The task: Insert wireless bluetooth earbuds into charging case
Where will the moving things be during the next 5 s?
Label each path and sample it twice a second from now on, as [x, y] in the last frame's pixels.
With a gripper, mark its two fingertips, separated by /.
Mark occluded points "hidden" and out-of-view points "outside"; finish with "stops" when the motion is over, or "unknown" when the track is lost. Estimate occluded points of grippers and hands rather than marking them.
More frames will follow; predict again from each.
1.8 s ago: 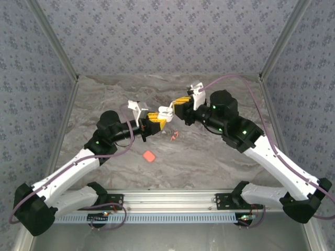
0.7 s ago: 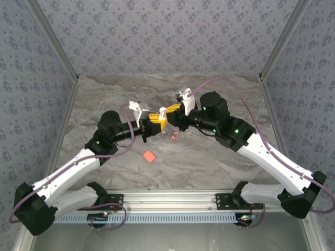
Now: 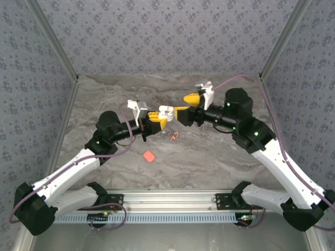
white charging case: [166, 113] [166, 114] [167, 115] [165, 116] [152, 115] [143, 119] [144, 127] [145, 132] stops
robot's left gripper: [165, 115]/[166, 117] [166, 115]/[167, 117] [167, 115]/[168, 117] [167, 116]/[168, 118] [149, 106]/[151, 106] [141, 122]/[143, 121] [144, 131]/[145, 130] [141, 134]/[145, 130] [130, 130]/[139, 125] [104, 121]/[116, 112] [102, 131]/[113, 121]
robot's right gripper: [174, 109]/[184, 98] [169, 115]/[179, 107] [166, 114]/[172, 107] [170, 116]/[176, 108] [186, 109]/[203, 104] [193, 116]/[211, 116] [193, 118]/[211, 118] [193, 119]/[211, 119] [181, 137]/[200, 134] [150, 159]/[165, 149] [148, 164]/[158, 153]

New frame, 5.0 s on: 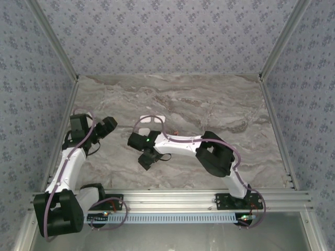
orange charging case: hidden hidden [154, 138] [162, 132] hidden hidden hidden [161, 113] [160, 112] stops
robot's left gripper: [102, 131]/[113, 121] [102, 131]/[113, 122] [109, 130]/[119, 122] [135, 116]/[142, 114] [155, 120]/[160, 121] [164, 123]/[166, 124] [165, 121]/[166, 122] [160, 115]/[161, 116] stops
robot's right gripper: [148, 164]/[158, 153] [149, 161]/[156, 154] [153, 157]/[159, 151] [164, 132]/[169, 125] [167, 127]/[171, 119] [166, 127]/[171, 120] [165, 130]/[173, 118] [173, 121]/[186, 109] [166, 114]/[178, 105] [165, 109]/[176, 101] [166, 105]/[178, 97]

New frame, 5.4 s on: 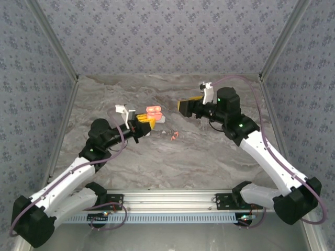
orange charging case: [154, 113] [152, 114] [152, 115] [152, 115] [152, 116] [152, 115] [158, 117] [166, 118] stops
orange earbud: [176, 134] [176, 134] [176, 134] hidden hidden hidden hidden [174, 109] [170, 113] [170, 116] [169, 116]
robot's left gripper: [153, 116]/[154, 117] [150, 117]/[151, 119] [150, 117]/[151, 119] [150, 118]/[152, 120] [150, 118]/[152, 120] [150, 117]/[151, 119] [155, 118]/[156, 120] [164, 120]/[166, 122] stops
robot's right gripper: [178, 103]/[189, 100] [177, 123]/[186, 122] [173, 128]/[180, 127] [173, 133]/[179, 132] [175, 133]/[179, 132] [177, 131]/[179, 130] [181, 109]/[184, 107] [175, 109]/[178, 106] [172, 111]/[174, 109] [170, 116]/[173, 114] [170, 118]/[174, 112]

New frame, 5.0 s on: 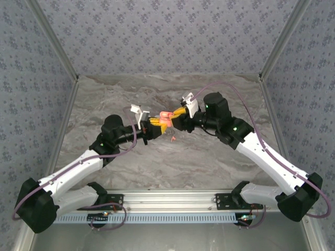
orange charging case: [166, 119] [164, 115] [164, 113] [163, 111] [163, 108] [159, 113] [151, 118] [149, 120] stops
orange earbud: [170, 117] [168, 114] [167, 112] [166, 110] [166, 108] [163, 113] [155, 119] [153, 121] stops
robot's left gripper: [165, 121]/[166, 123] [163, 118]/[165, 120] [162, 113]/[164, 116] [161, 110]/[162, 113] [161, 110]/[163, 113] [159, 111]/[160, 114] [148, 121]/[149, 124] [147, 123]/[149, 126] stops
robot's right gripper: [170, 118]/[174, 113] [174, 112]/[184, 103] [176, 99]/[186, 91] [171, 101]/[179, 94] [168, 102]/[176, 96] [173, 101]/[183, 94] [174, 123]/[184, 122] [171, 138]/[178, 136] [169, 137]/[175, 135] [170, 138]/[175, 136] [172, 139]/[174, 138]

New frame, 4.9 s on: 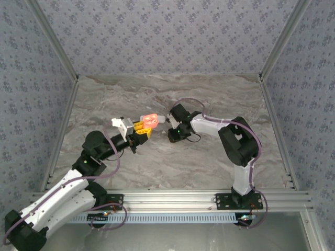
orange charging case: [150, 121] [154, 121] [158, 122] [159, 122] [160, 122] [160, 122] [160, 122] [161, 122] [161, 122] [161, 125] [161, 128]
orange earbud: [154, 122] [157, 121] [162, 122] [162, 123] hidden [163, 123] hidden hidden hidden hidden hidden
orange earbud: hidden hidden [171, 114] [158, 119] [156, 123] [156, 123] hidden hidden hidden hidden hidden
robot's left gripper: [148, 124]/[150, 126] [151, 123]/[153, 125] [157, 124]/[158, 126] [158, 124]/[159, 126] [158, 124]/[159, 126] [158, 125]/[159, 127] [159, 125]/[160, 127] [160, 124]/[161, 126] [161, 124]/[162, 127] [158, 122]/[160, 124] [161, 129]/[163, 129]
robot's right gripper: [171, 139]/[174, 138] [175, 119]/[178, 118] [171, 111]/[174, 109] [159, 117]/[162, 113] [157, 120]/[159, 117] [156, 123]/[162, 114] [166, 116]/[176, 107] [159, 121]/[166, 114] [161, 123]/[165, 116] [171, 116]/[182, 109] [195, 114]/[212, 115]

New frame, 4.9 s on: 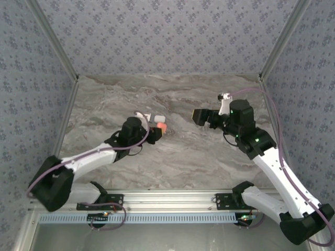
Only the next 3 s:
robot's left gripper: [160, 128]/[162, 128] [162, 130]/[164, 130] [161, 130]/[166, 128] [151, 123]/[162, 121] [108, 114]/[126, 109] [91, 124]/[110, 121] [99, 122]/[117, 122]
robot's right gripper: [194, 111]/[211, 111] [198, 117]/[215, 118] [202, 122]/[219, 123] [210, 124]/[229, 126] [236, 130]/[256, 137] [237, 131]/[256, 136] [229, 121]/[247, 123]

